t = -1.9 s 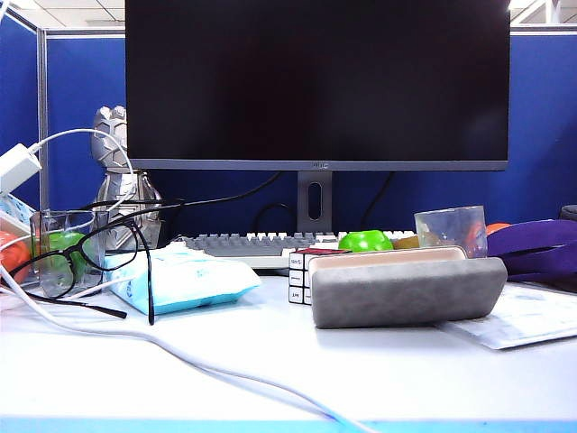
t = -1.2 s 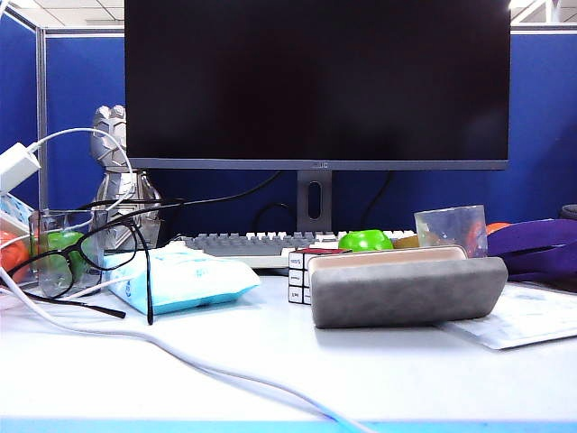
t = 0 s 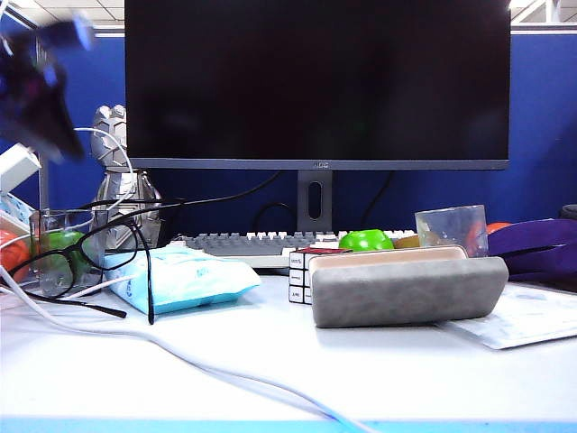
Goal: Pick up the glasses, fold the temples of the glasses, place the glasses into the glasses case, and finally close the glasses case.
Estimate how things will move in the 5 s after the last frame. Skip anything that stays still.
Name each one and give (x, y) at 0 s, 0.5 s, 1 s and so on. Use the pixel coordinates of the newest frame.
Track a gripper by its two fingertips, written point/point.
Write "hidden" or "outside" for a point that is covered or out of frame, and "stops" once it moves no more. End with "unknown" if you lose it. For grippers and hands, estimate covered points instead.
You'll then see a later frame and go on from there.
black-framed glasses: (81, 265) (81, 265) (82, 265) (88, 263) (107, 226) (126, 188) (161, 101) hidden hidden hidden hidden
light blue wet wipes pack: (181, 280) (181, 280) (181, 280) (181, 280) (187, 280) (192, 280) stops
robot's left gripper: (59, 152)/(80, 153) (65, 224)/(78, 232) (74, 235)/(87, 245) (76, 250)/(81, 255) (85, 250)/(87, 251) (104, 184)/(107, 184) (156, 98)/(158, 95) outside outside outside outside

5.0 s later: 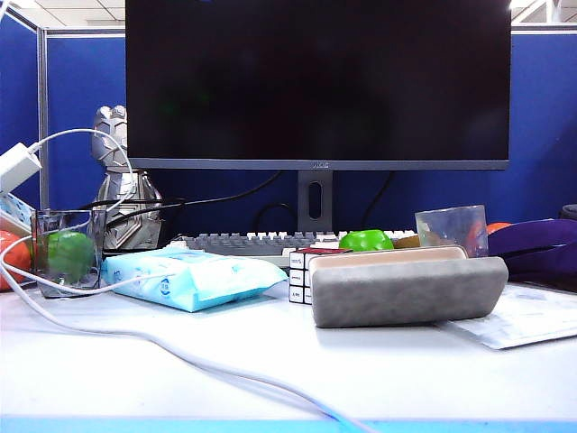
black-framed glasses: hidden hidden hidden hidden hidden hidden hidden (312, 43) (361, 147) (378, 213) (392, 244)
robot's left gripper: outside outside outside outside outside outside outside outside (361, 134)/(364, 133) (370, 204)/(373, 205) (393, 230)/(397, 232)

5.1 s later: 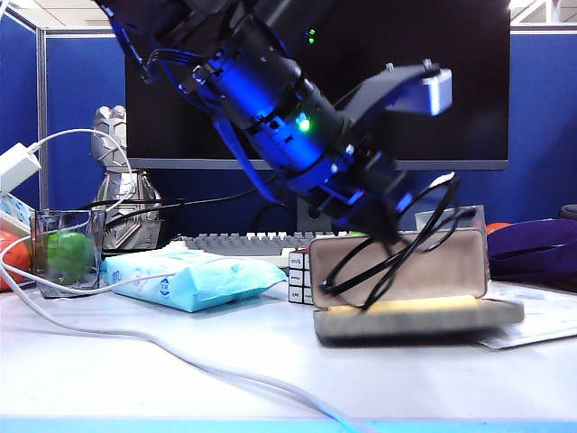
black-framed glasses: (395, 248) (393, 267) (397, 283) (385, 293) (383, 308) stops
gray glasses case: (409, 290) (411, 292) (405, 292) (391, 292) (383, 295) stops
robot's left gripper: (390, 234)/(394, 237) (388, 251)/(391, 254) (401, 273)/(403, 278) (377, 280)/(379, 285) (355, 272)/(367, 310) (355, 237)/(371, 271) (316, 135)/(318, 136) (279, 179)/(281, 178) (307, 266)/(309, 265) (326, 306)/(328, 305) (340, 334)/(342, 333)
robot's right gripper: outside outside outside outside outside outside outside (440, 94)/(440, 94) (406, 196)/(406, 196) (391, 231)/(391, 231) (392, 236)/(392, 236)

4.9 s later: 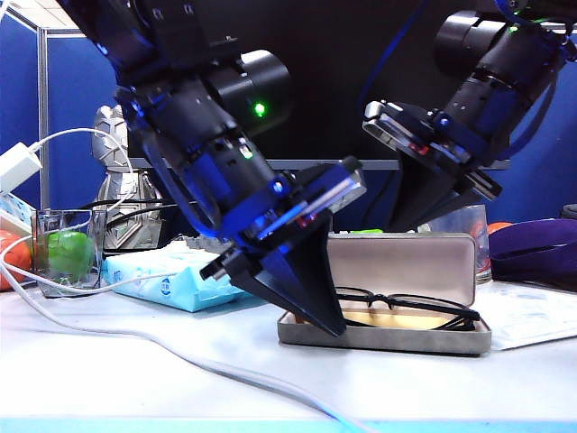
gray glasses case: (383, 295) (379, 303) (379, 303) (378, 302) (389, 320) stops
robot's left gripper: (339, 331)/(341, 330) (347, 344)/(349, 343) (349, 342)/(351, 341) (351, 341)/(353, 340) (360, 323)/(362, 322) (356, 296)/(358, 295) (332, 133)/(334, 132) outside outside outside (120, 93)/(122, 92)
robot's right gripper: (391, 235)/(391, 235) (383, 250)/(383, 250) (377, 248)/(377, 248) (374, 247)/(374, 247) (384, 274)/(384, 274) (380, 248)/(380, 248) (382, 51)/(382, 51) outside (575, 139)/(575, 139) outside outside

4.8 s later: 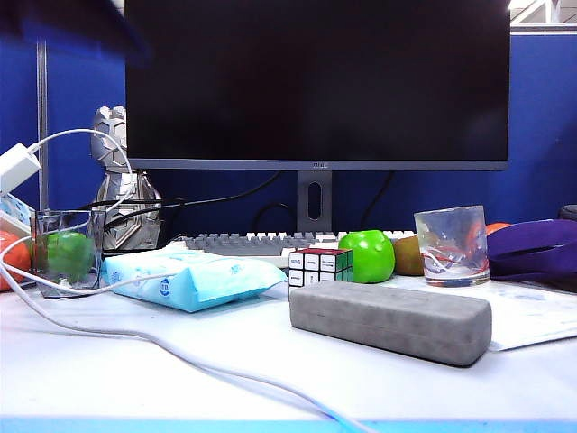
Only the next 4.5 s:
robot's left gripper: (147, 59)/(148, 59) (10, 94)/(12, 94) outside outside outside stops

